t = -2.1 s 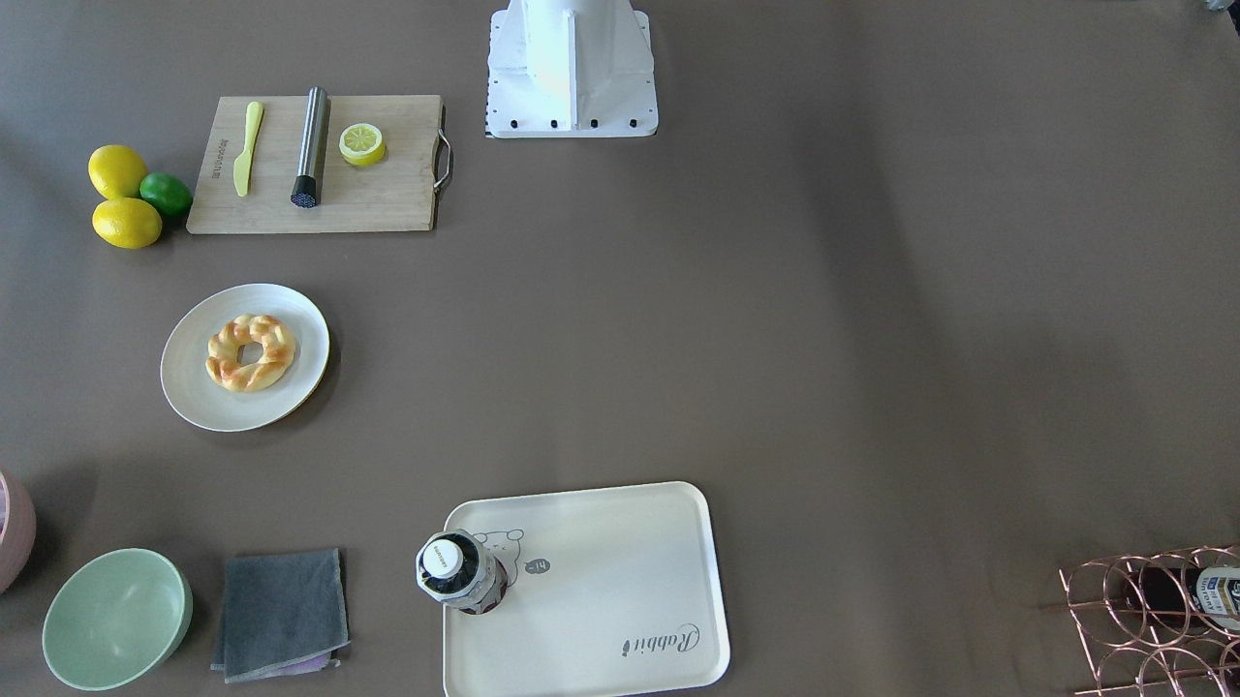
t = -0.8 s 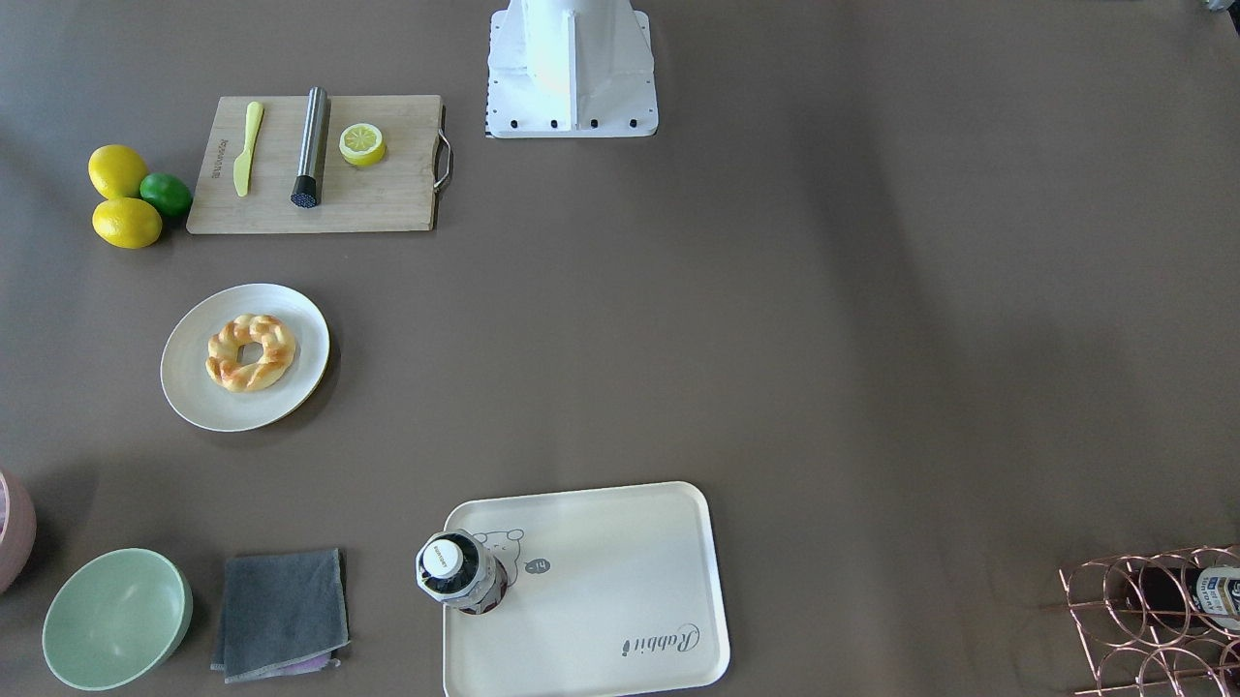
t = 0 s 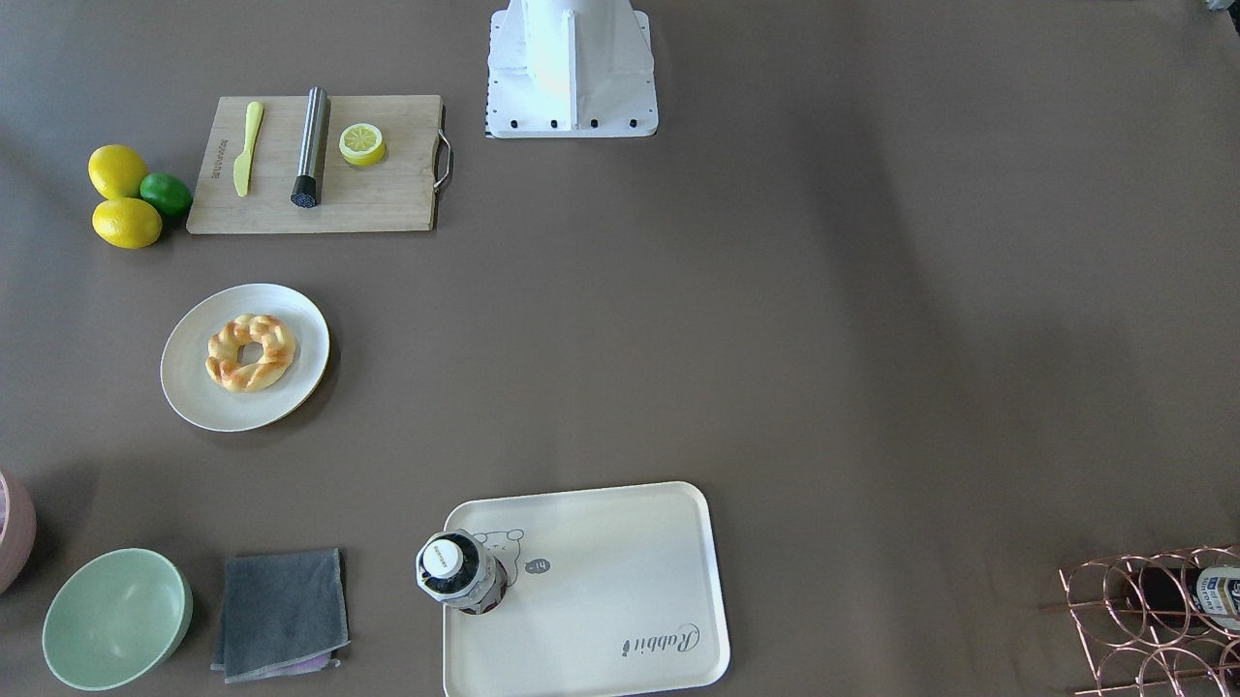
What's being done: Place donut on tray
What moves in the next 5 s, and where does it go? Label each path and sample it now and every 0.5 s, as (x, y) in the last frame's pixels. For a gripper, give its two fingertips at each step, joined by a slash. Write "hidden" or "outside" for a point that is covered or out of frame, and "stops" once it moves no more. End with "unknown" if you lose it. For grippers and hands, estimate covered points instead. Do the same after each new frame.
white round plate: (244, 356) (244, 356) (244, 356) (244, 356) (244, 356) (245, 355) (246, 355) (273, 343) (340, 313) (408, 284) (467, 255)
golden braided donut: (250, 352) (250, 352) (250, 352) (250, 352) (250, 352) (251, 351) (251, 349) (279, 337) (346, 309) (414, 280) (470, 253)
robot's left gripper: outside outside outside outside outside outside outside outside outside (1138, 175)/(1078, 160) (904, 204)/(844, 195)
robot's right gripper: outside outside outside (86, 332)/(24, 341) (162, 353)/(103, 361) (191, 358)/(137, 364) (183, 360)/(160, 363) (187, 352)/(184, 353) (235, 311)/(232, 312) (333, 280)/(330, 281) (416, 253)/(413, 254)

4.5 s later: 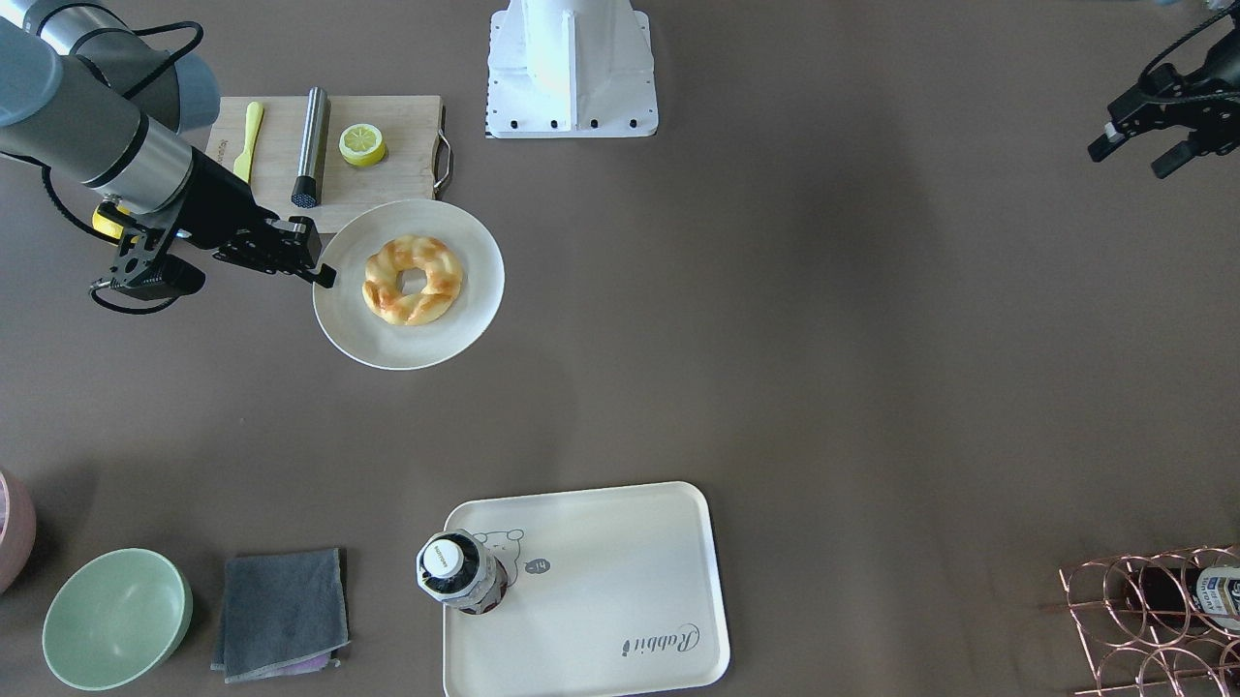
white round plate: (407, 285) (466, 256) (524, 227) (566, 206) (578, 199) (586, 195) (595, 204) (615, 259) (634, 318) (635, 428) (637, 538)
golden braided donut: (413, 281) (469, 254) (526, 227) (566, 206) (578, 199) (586, 194) (595, 202) (614, 258) (632, 318) (632, 428) (633, 538)
robot's left gripper: (1142, 174)/(1082, 159) (907, 203)/(847, 195) (763, 206)/(701, 202) (726, 204)/(668, 199) (697, 194)/(646, 191) (684, 193)/(649, 191) (668, 194)/(665, 194) (676, 204)/(673, 204) (708, 298)/(705, 299) (709, 454)/(706, 456) (700, 529)/(698, 532)
robot's right gripper: (332, 281)/(329, 281) (414, 254)/(411, 254) (466, 224)/(463, 224) (485, 210)/(482, 211) (497, 204)/(494, 205) (507, 194)/(504, 194) (514, 183)/(508, 184) (511, 173)/(466, 185) (449, 173)/(384, 188) (334, 200)/(266, 219) (227, 219)/(158, 240)

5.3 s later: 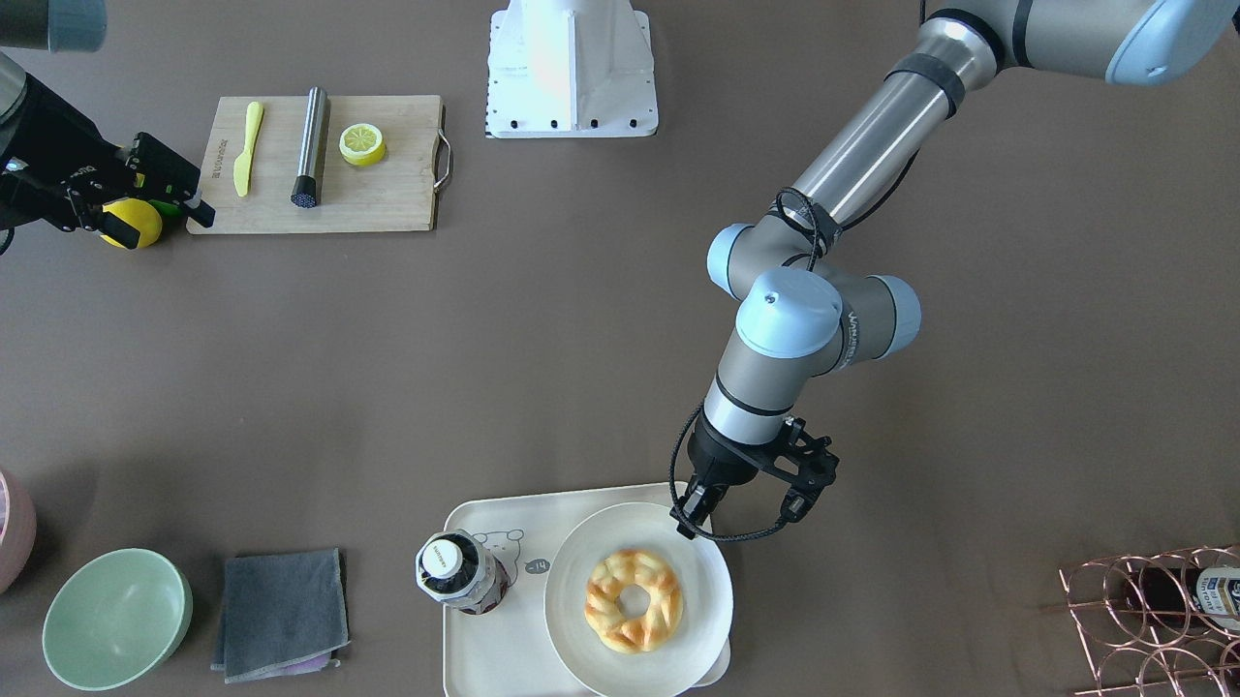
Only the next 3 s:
robot's left gripper: (686, 533)/(685, 535) (670, 526)/(668, 529) (695, 501)/(668, 527) (849, 390)/(800, 416) (1151, 280)/(1064, 284) outside outside
robot's right gripper: (211, 221)/(141, 241) (205, 225)/(135, 244) (198, 232)/(127, 250) (121, 266)/(46, 286) outside outside outside

